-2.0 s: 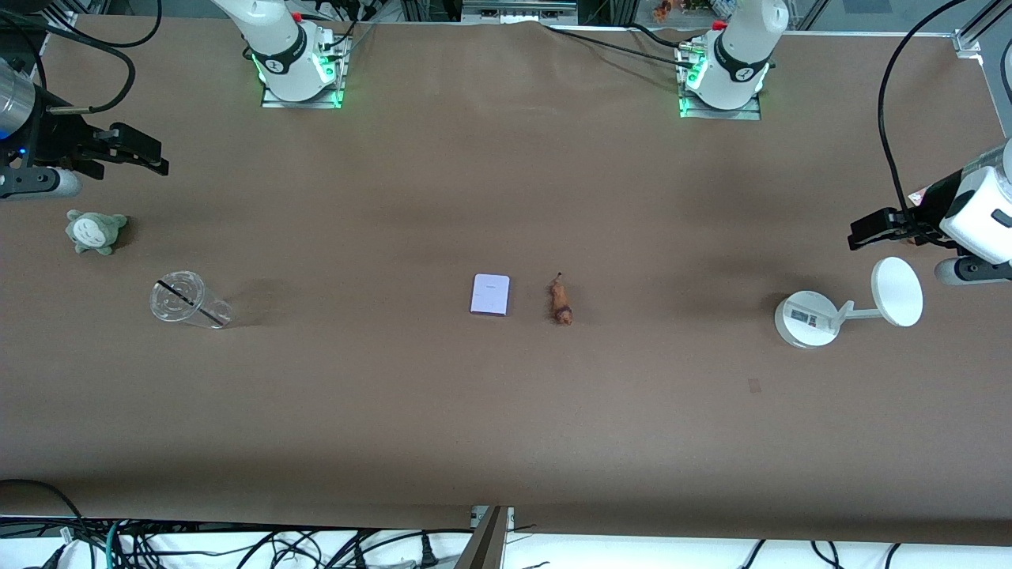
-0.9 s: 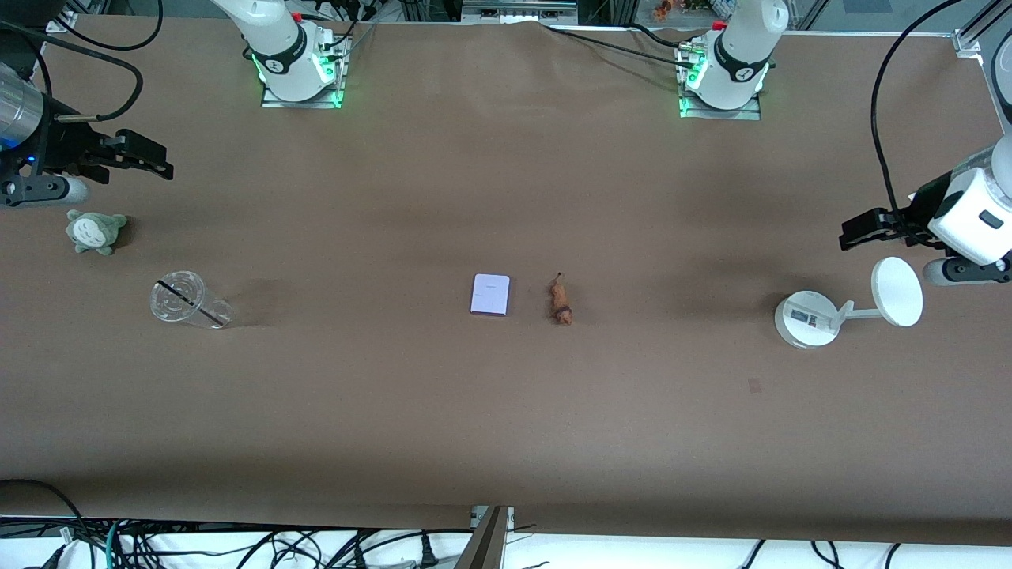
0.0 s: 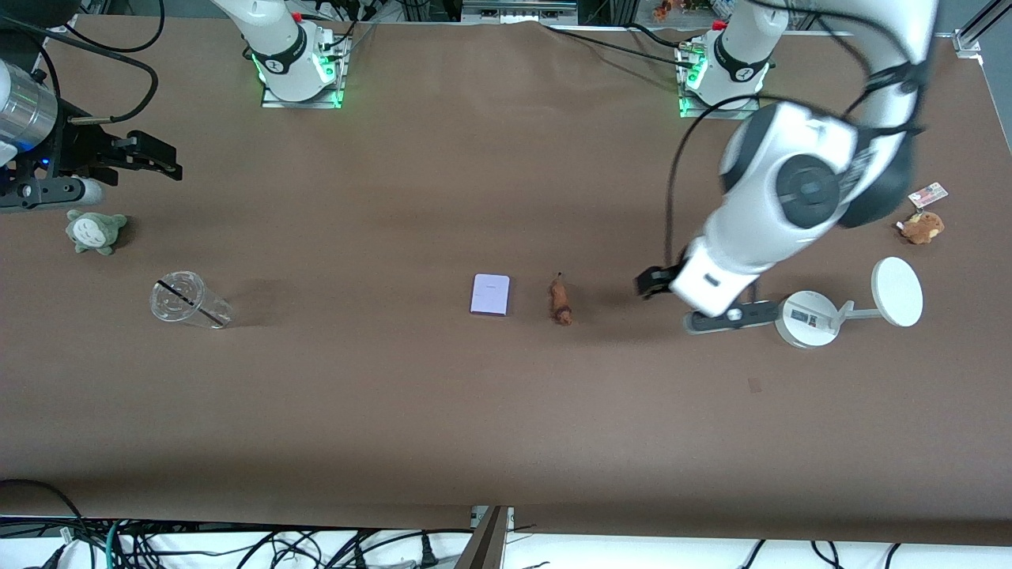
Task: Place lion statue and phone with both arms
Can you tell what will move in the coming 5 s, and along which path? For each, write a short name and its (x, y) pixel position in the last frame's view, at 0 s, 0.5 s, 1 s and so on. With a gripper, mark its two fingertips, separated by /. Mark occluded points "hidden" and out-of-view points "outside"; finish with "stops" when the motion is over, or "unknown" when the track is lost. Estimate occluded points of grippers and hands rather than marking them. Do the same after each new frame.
brown lion statue: (560, 300) (560, 300) hidden hidden hidden hidden hidden (751, 308) stops
robot's left gripper: (648, 293)/(699, 287) (571, 318)/(616, 313) (543, 311)/(586, 306) (541, 313)/(582, 308) (547, 311)/(568, 308) (576, 324)/(593, 323) (677, 322)/(695, 322) (735, 316)/(752, 315) (742, 316)/(759, 315) (740, 317)/(756, 316) (733, 320)/(774, 317)
robot's right gripper: (119, 180)/(178, 175) (119, 180)/(178, 175) (119, 180)/(178, 175) (120, 181)/(178, 177) (120, 181)/(178, 177) (119, 181)/(178, 177) (155, 185)/(213, 180) (273, 213)/(327, 212) (382, 252)/(430, 254) (440, 285)/(483, 287) (472, 297)/(512, 297)

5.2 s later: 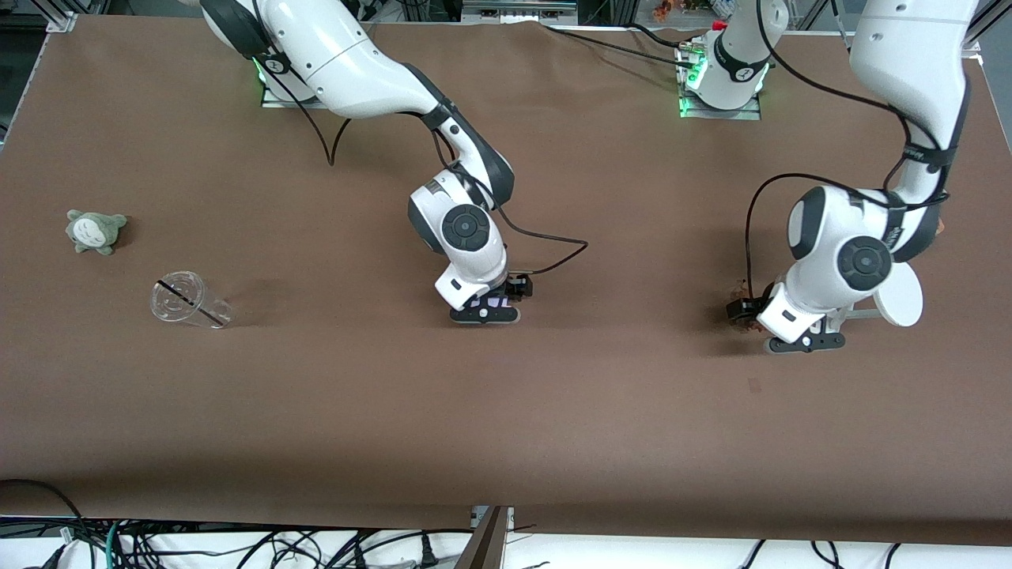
lavender folded phone: (490, 294) (490, 294) (490, 294) (490, 294) (490, 294) (490, 294) (490, 294) (462, 290) (383, 277) (305, 265) (277, 272)
robot's left gripper: (735, 316)/(779, 313) (779, 298)/(832, 291) (863, 262)/(921, 249) (862, 239)/(921, 229) stops
robot's right gripper: (476, 297)/(517, 298) (470, 303)/(511, 304) (465, 302)/(506, 304) (465, 301)/(505, 303) (466, 301)/(506, 302) (467, 300)/(507, 302) (470, 301)/(505, 302) (458, 300)/(494, 301) (396, 281)/(438, 280) (286, 271)/(331, 267) (221, 274)/(262, 267)

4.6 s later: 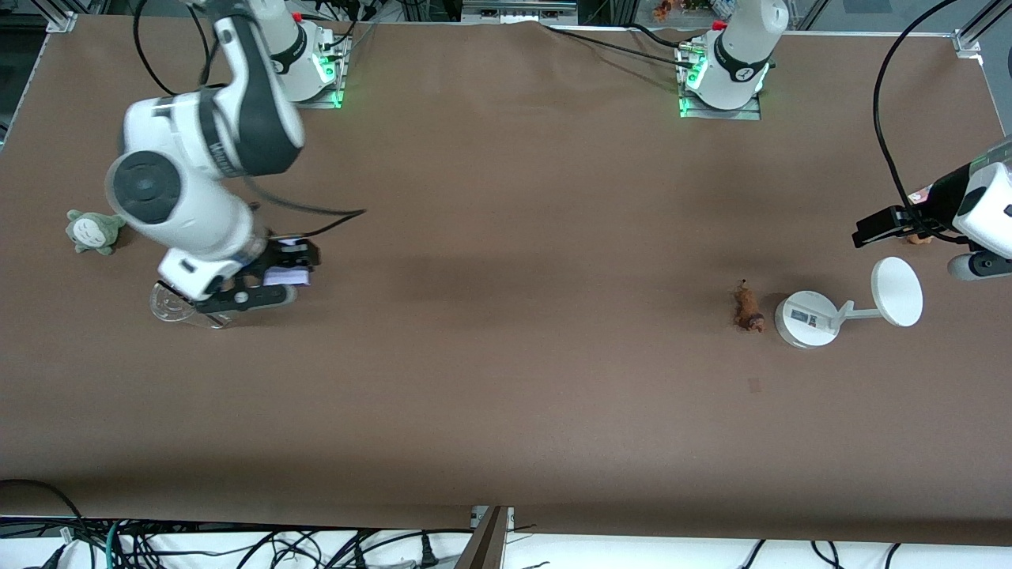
lavender folded phone: (286, 262) (274, 275) (262, 288) (257, 300) (269, 307) (272, 308) stops
robot's right gripper: (264, 273)/(309, 267) (214, 276)/(255, 268) (220, 295)/(259, 288) (239, 311)/(276, 305) (250, 317)/(286, 310) (252, 317)/(287, 311) (260, 321)/(294, 314) (253, 322)/(288, 315) (251, 322)/(286, 316) (255, 324)/(292, 316) (243, 315)/(282, 307)

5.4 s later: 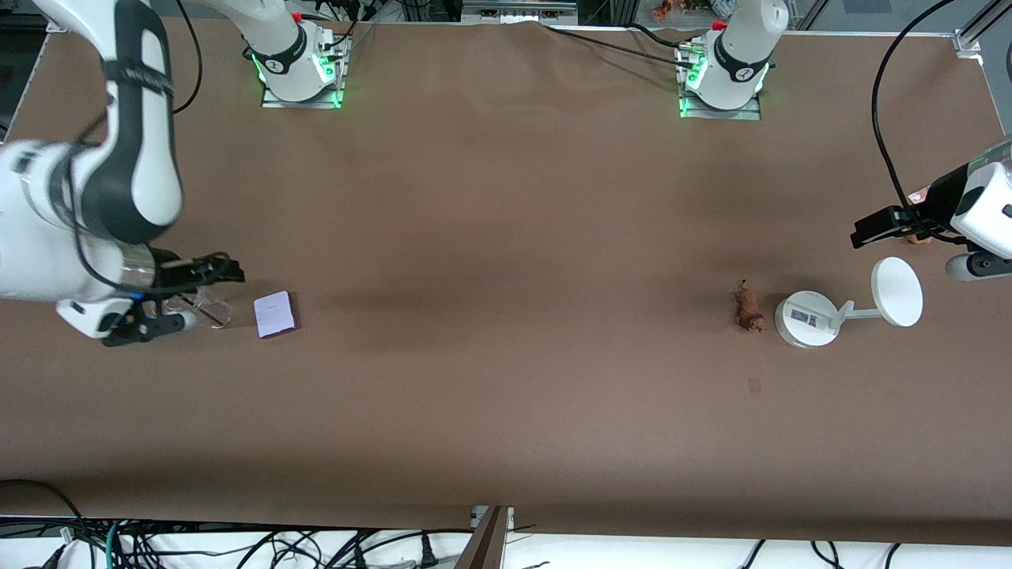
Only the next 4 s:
robot's right gripper: (196, 286)/(240, 276) (149, 235)/(205, 224) (126, 208)/(189, 200) (130, 201)/(193, 193) (106, 194)/(169, 187) (109, 178)/(170, 171) (112, 163)/(172, 156) (118, 169)/(177, 163) (119, 171)/(179, 164)

